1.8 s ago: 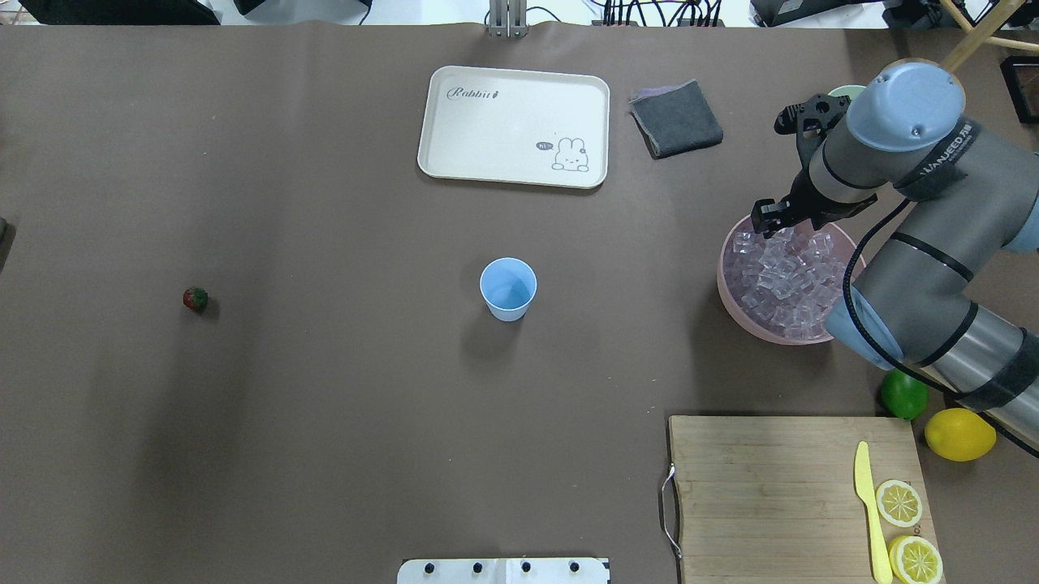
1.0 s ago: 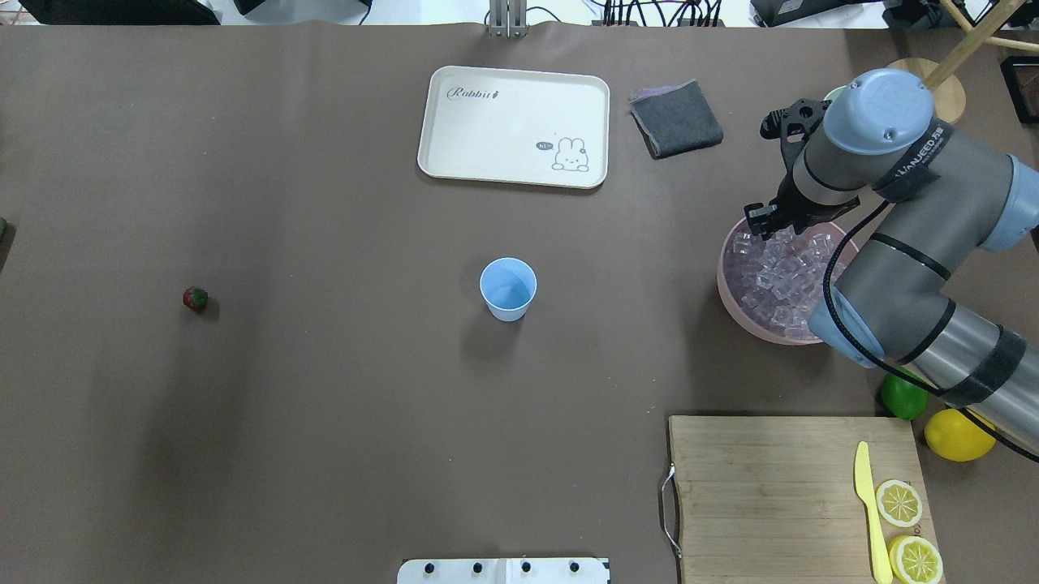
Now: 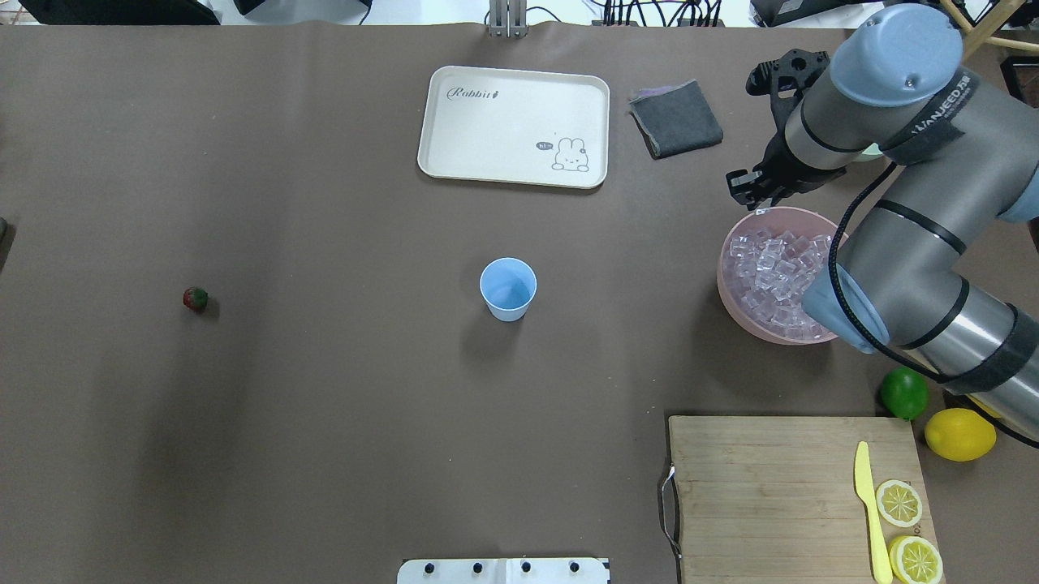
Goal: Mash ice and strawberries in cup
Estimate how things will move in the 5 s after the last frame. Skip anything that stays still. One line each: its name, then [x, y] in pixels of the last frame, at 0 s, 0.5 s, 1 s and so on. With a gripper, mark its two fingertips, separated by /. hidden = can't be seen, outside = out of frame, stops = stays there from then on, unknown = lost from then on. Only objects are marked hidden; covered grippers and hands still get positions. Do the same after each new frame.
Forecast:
clear ice cube: [760, 208] [654, 208] [566, 228] [508, 257] [506, 273] [504, 288] [499, 297] stops
robot's right gripper: [750, 204]/[766, 201] [644, 203]/[660, 201] [556, 221]/[573, 221] [505, 248]/[522, 247] [491, 267]/[506, 266] [495, 272]/[514, 271] [493, 261]/[547, 259] [585, 231]/[649, 227] [685, 231]/[744, 217] [727, 238]/[778, 215] [742, 241]/[786, 216]

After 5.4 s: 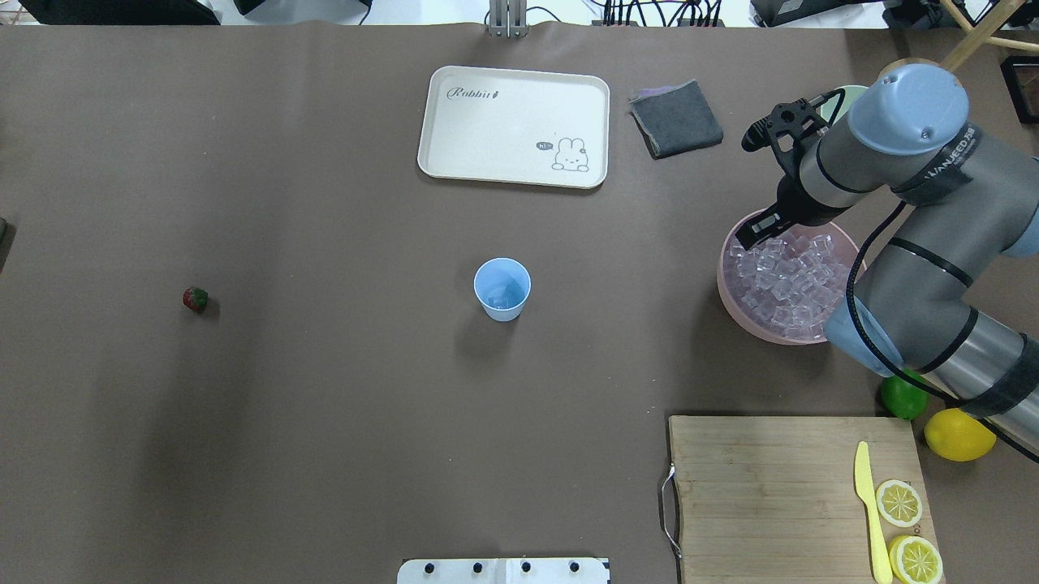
clear ice cube: [758, 266] [758, 266] [758, 266] [759, 264] [760, 253] [759, 243] [677, 242] [562, 252] hidden hidden hidden
robot's right gripper: [746, 243]/[785, 221] [742, 254]/[776, 234] [748, 266]/[779, 249] [753, 267]/[777, 253] [759, 266]/[772, 258] [753, 242]/[766, 236] [658, 239]/[674, 235] [537, 243]/[554, 242] [493, 264]/[510, 263] [491, 284]/[508, 283] [483, 287]/[525, 283]

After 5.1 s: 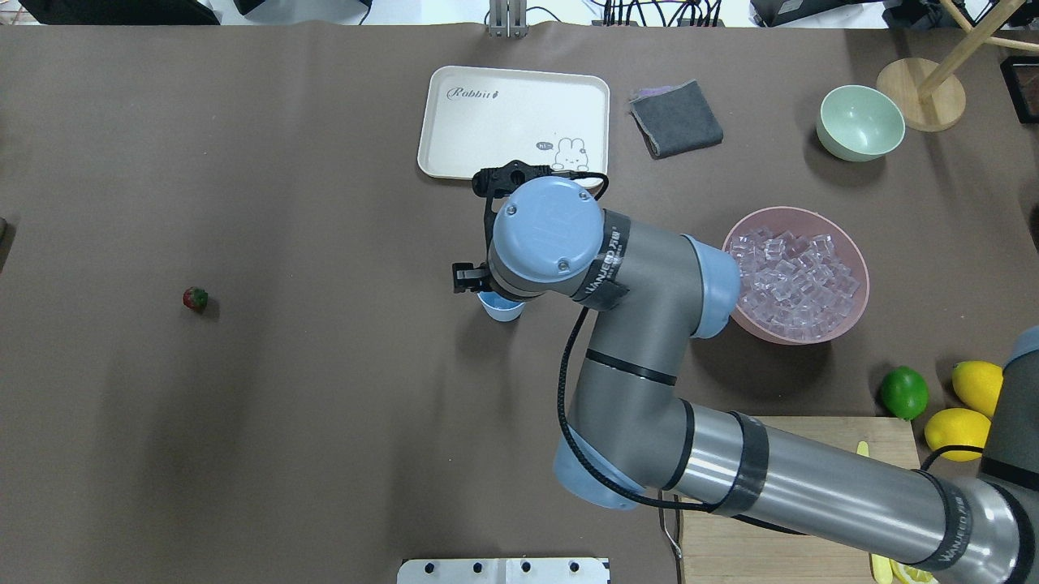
robot's right gripper: [484, 285]/[536, 280] [570, 271]/[635, 264] [690, 281]/[751, 263] [750, 300]/[807, 274] [770, 311]/[820, 283] [774, 311]/[808, 292] [777, 311]/[806, 296] [788, 306]/[813, 293] stops

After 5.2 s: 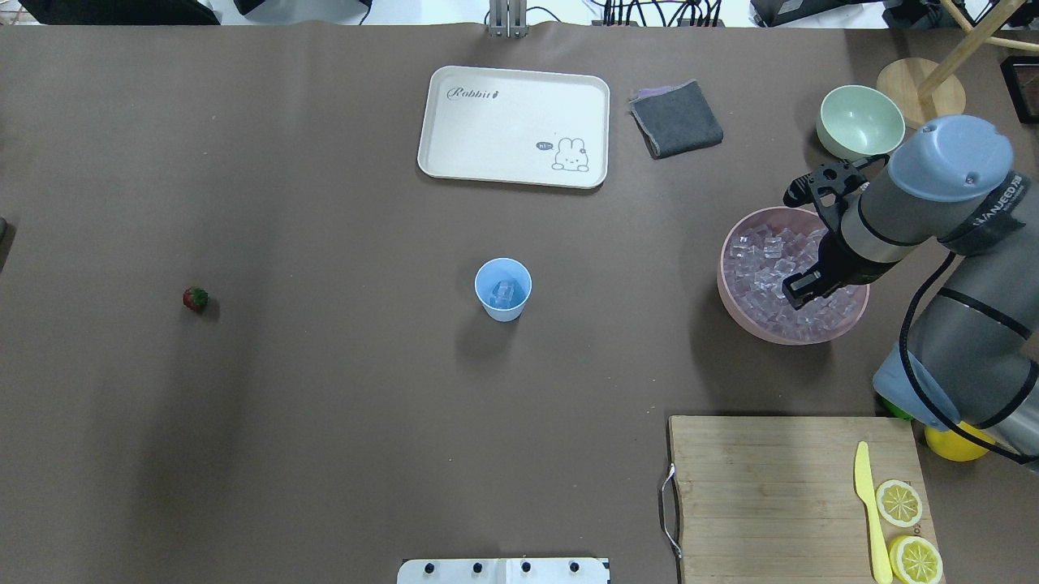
clear ice cube: [800, 316] [800, 316] [800, 317] [797, 317] [754, 297] [668, 267] [576, 262] [512, 269] [494, 280] [494, 297] [494, 298]
robot's right gripper: [793, 303]/[819, 292] [792, 306]/[817, 296] [792, 313]/[813, 304] [794, 316]/[808, 310] [766, 289]/[779, 283] [667, 256]/[682, 253] [554, 254]/[571, 252] [492, 269]/[508, 268] [486, 275]/[501, 273] [493, 278]/[541, 272] [574, 237]/[640, 231]

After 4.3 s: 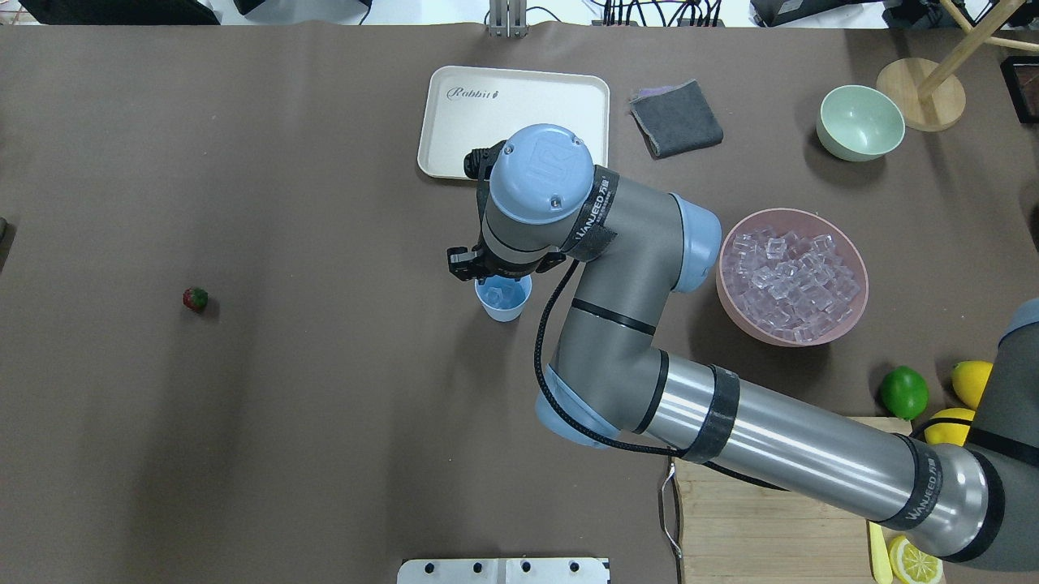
robot's left gripper: outside outside outside [80, 255]/[134, 261] [189, 262]/[240, 273] [189, 271]/[235, 282] [180, 278]/[218, 289] [177, 289]/[197, 296] [170, 293]/[191, 300] [143, 295]/[195, 310] [167, 311]/[208, 323]
robot's right gripper: [487, 277]/[512, 274] [517, 259]/[583, 253] [661, 210]/[724, 199] [790, 176]/[851, 163] [894, 160]/[955, 146] [948, 149]/[1007, 132] [979, 145]/[1036, 126] stops

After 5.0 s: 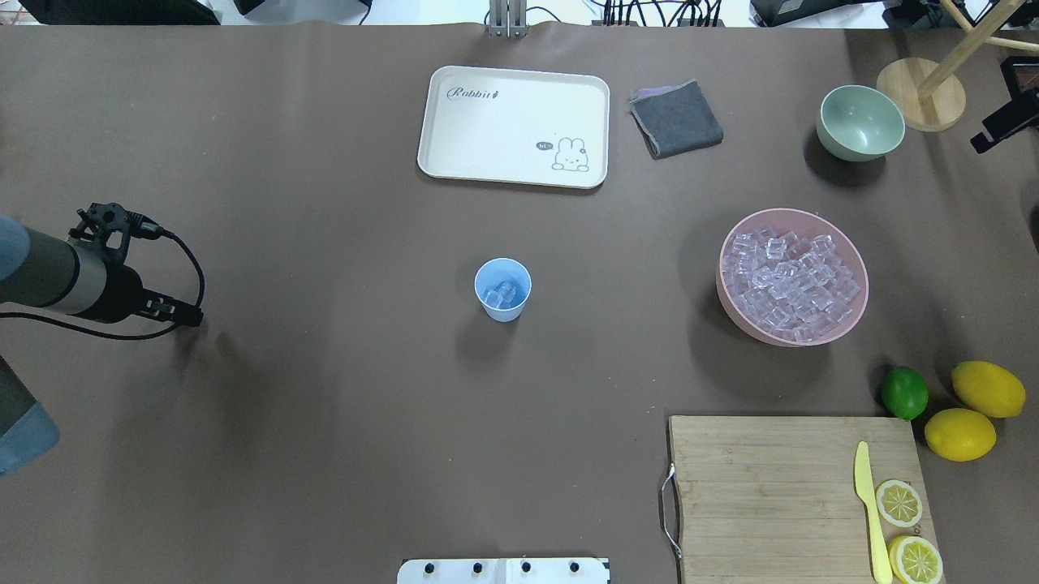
strawberry: [187, 315] [189, 312] [192, 309] [196, 300] [259, 257] [350, 245] [437, 262] hidden hidden hidden [510, 298]
robot's left gripper: [165, 310]/[206, 322] [180, 318]/[208, 328] [188, 318]/[204, 325] [206, 288]/[222, 294] [259, 252]/[277, 257] [335, 265]/[355, 266] [414, 283]/[434, 284] [464, 298]/[485, 298] [493, 293]/[513, 294] [494, 289]/[516, 290] [449, 283]/[510, 285]
robot's right gripper: [978, 146]/[1035, 127] [980, 147]/[1036, 128] [980, 147]/[1036, 129] [983, 151]/[1037, 133] [1016, 157]/outside outside outside outside stops

